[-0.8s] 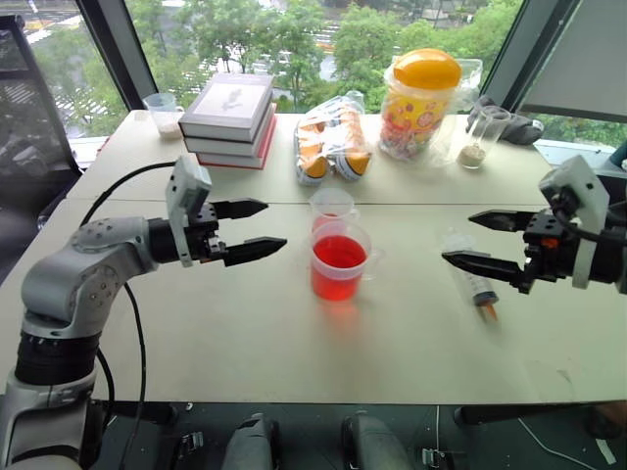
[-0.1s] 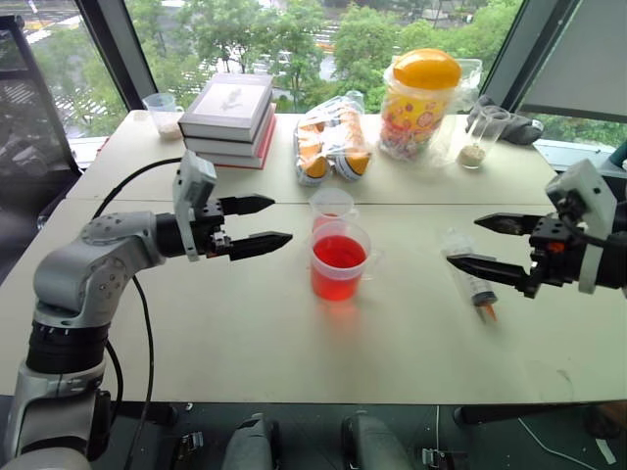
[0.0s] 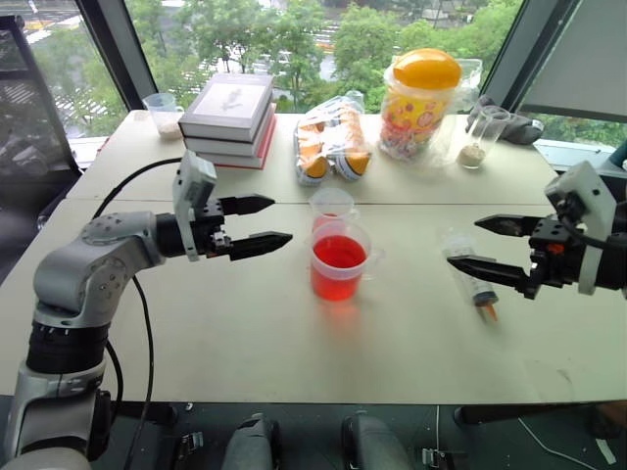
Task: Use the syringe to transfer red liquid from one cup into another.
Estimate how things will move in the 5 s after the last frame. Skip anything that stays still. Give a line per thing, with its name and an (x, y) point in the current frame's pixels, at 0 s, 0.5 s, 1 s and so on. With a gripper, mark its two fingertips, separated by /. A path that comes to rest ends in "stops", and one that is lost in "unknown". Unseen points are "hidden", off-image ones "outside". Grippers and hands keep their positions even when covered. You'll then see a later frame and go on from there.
clear plastic syringe with orange tip: (472, 274) (472, 274) (472, 274) (472, 274) (458, 216) (434, 118) (374, 173) (345, 214) (346, 216) (346, 213) (347, 210)
left gripper: (293, 236)/(275, 201) (295, 238)/(277, 203) (298, 241)/(279, 206) (301, 245)/(281, 210) (302, 234)/(282, 198) (305, 214)/(286, 178) (318, 190)/(301, 155) (340, 175)/(326, 139) (355, 170)/(351, 147) (357, 164)/(353, 149) (359, 159)/(355, 151)
right gripper: (447, 258)/(473, 223) (451, 257)/(480, 221) (448, 258)/(469, 214) (444, 259)/(458, 206) (433, 200)/(449, 162) (414, 98)/(441, 90) (355, 158)/(383, 148) (326, 205)/(353, 193) stops

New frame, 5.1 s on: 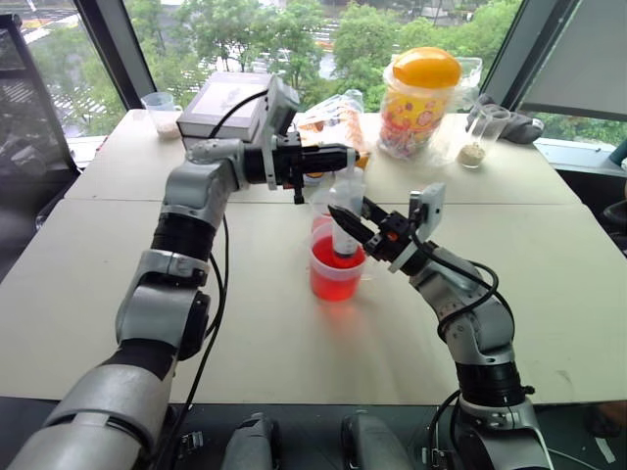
clear plastic syringe with orange tip: (348, 209) (346, 197) (343, 185) (346, 174) (343, 162) (339, 154) (338, 157) (336, 166) (338, 167) (334, 165) (330, 163)
left gripper: (360, 157)/(355, 150) (349, 169)/(344, 150) (338, 182)/(333, 150) (323, 182)/(313, 144) (324, 158)/(308, 121) (336, 130)/(318, 96) (350, 135)/(335, 105) (347, 122)/(341, 113) (348, 119)/(343, 114) (346, 120)/(341, 114) (337, 125)/(330, 114)
right gripper: (327, 205)/(355, 193) (325, 195)/(352, 182) (322, 186)/(350, 171) (325, 174)/(354, 158) (323, 160)/(349, 145) (321, 151)/(346, 137) (320, 155)/(344, 141) (318, 161)/(342, 147) (319, 160)/(343, 145) (315, 153)/(340, 138) (312, 150)/(337, 135)

